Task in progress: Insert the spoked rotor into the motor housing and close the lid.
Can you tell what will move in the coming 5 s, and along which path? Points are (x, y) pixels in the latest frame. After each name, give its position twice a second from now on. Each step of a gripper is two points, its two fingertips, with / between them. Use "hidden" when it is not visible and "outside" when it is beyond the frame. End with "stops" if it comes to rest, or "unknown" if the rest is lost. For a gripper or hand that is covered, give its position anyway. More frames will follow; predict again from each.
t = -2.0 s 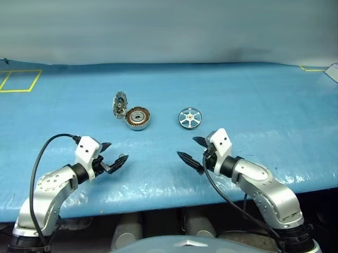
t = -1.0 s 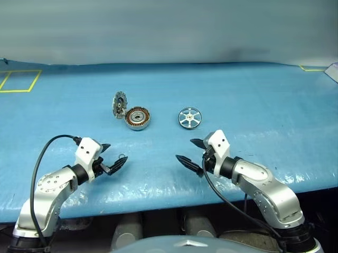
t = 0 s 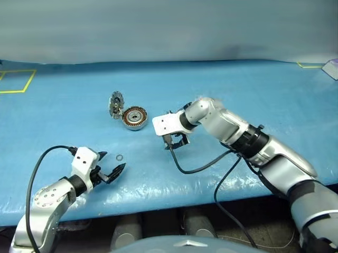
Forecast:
left gripper: (108, 152)/(126, 163) (100, 161)/(121, 170) (100, 162)/(121, 170) (100, 163)/(122, 171) (101, 163)/(123, 170) (102, 163)/(124, 170) (105, 157)/(126, 166) (112, 135)/(130, 149) (125, 117)/(132, 137) (134, 109)/(137, 127) (136, 113)/(138, 130)
right gripper: (167, 124)/(165, 148) (140, 112)/(146, 135) (138, 113)/(144, 134) (135, 113)/(143, 134) (133, 113)/(141, 133) (134, 113)/(141, 133) (130, 108)/(134, 131) (173, 119)/(166, 141) (193, 139)/(177, 154) (188, 144)/(172, 158) (184, 145)/(168, 160)

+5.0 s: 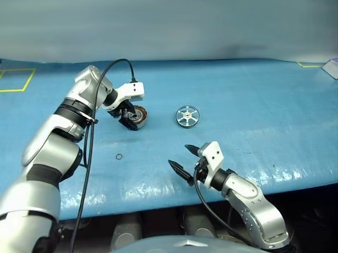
motor housing with lid: (129, 113) (129, 113) (129, 113) (129, 113) (129, 113) (129, 113) (129, 113) (130, 114) (134, 115) (142, 127) (147, 139)
left gripper: (136, 113)/(138, 130) (134, 112)/(137, 129) (135, 113)/(136, 129) (135, 115)/(136, 132) (139, 116)/(140, 133) (137, 114)/(139, 130) (136, 114)/(137, 130) (137, 117)/(138, 131) (142, 120)/(142, 132) (147, 132)/(147, 145) (150, 146)/(147, 159)
right gripper: (184, 145)/(168, 160) (183, 145)/(167, 159) (183, 146)/(166, 161) (181, 148)/(166, 164) (182, 151)/(166, 166) (182, 152)/(166, 167) (181, 152)/(166, 168) (182, 153)/(167, 168) (183, 152)/(167, 167) stops

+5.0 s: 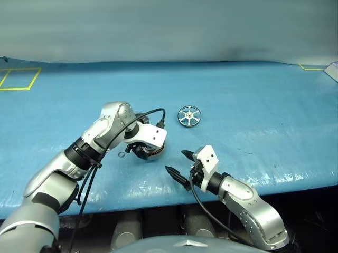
motor housing with lid: (148, 140) (155, 143) (160, 146) stops
small metal washer: (121, 154) (123, 154) (122, 154) (122, 154) (122, 154) (122, 154) (122, 154) (122, 155) (121, 155) (125, 156) (142, 157)
left gripper: (151, 147)/(147, 160) (156, 151)/(151, 162) (170, 151)/(150, 169) (175, 148)/(160, 168) (147, 148)/(149, 173) (123, 144)/(136, 166) (114, 141)/(128, 158) (117, 143)/(129, 157) (119, 147)/(127, 156) (124, 153)/(128, 158) (144, 153)/(146, 160)
right gripper: (181, 151)/(165, 166) (182, 153)/(166, 167) (183, 154)/(167, 168) (183, 153)/(167, 168) (188, 150)/(172, 165) (183, 153)/(169, 172) (176, 158)/(164, 179) (177, 157)/(163, 177) (178, 156)/(164, 175) stops

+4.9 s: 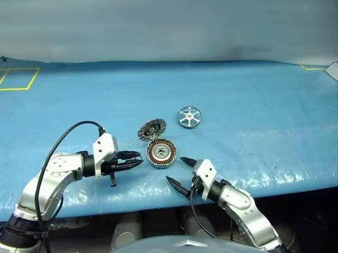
small metal washer: (139, 158) (154, 155) (163, 153) stops
left gripper: (141, 154)/(144, 161) (155, 152)/(157, 158) (162, 149)/(164, 155) (163, 148)/(166, 154) (164, 148)/(167, 154) (160, 143)/(168, 155) (170, 152)/(173, 157) (162, 158)/(163, 160) (150, 161)/(151, 163) (145, 161)/(146, 162) (145, 162)/(147, 164)
right gripper: (180, 158)/(166, 176) (181, 158)/(167, 176) (181, 158)/(166, 175) (181, 157)/(166, 174) (181, 157)/(166, 174) (181, 158)/(166, 174) (182, 158)/(167, 175) (194, 151)/(180, 165) (183, 140)/(180, 145) (169, 141)/(169, 144) (160, 147)/(160, 149)

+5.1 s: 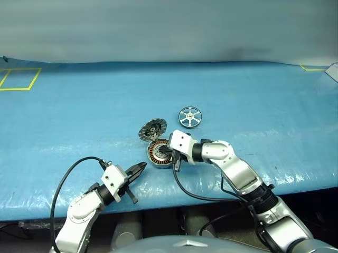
left gripper: (145, 162)/(147, 164) (147, 162)/(149, 163) (148, 162)/(149, 164) (152, 163)/(153, 165) (152, 162)/(153, 165) (152, 163)/(154, 164) (153, 162)/(154, 164) (153, 162)/(154, 164) (153, 162)/(154, 164) (152, 162)/(153, 164) (150, 161)/(151, 163)
right gripper: (159, 148)/(158, 150) (157, 152)/(156, 154) (156, 151)/(155, 153) (190, 147)/(190, 149) (193, 124)/(192, 127) (192, 116)/(191, 119) (192, 114)/(189, 123) (191, 114)/(188, 124) (191, 116)/(188, 125) (191, 117)/(188, 125) (188, 120)/(186, 127)

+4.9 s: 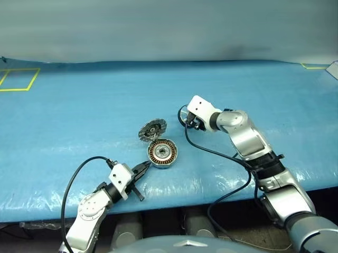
spoked rotor: (190, 116) (181, 130) (172, 143) (165, 151) (164, 148) (165, 147) (166, 146) (166, 147) (167, 149) (163, 151) (163, 151)
right gripper: (190, 117)/(187, 124) (182, 130)/(180, 138) (173, 144)/(172, 152) (166, 151)/(165, 160) (165, 148)/(164, 157) (166, 148)/(164, 157) (167, 146)/(165, 155) (167, 147)/(166, 156) (167, 148)/(166, 157) (168, 142)/(164, 161) (167, 130)/(161, 153)

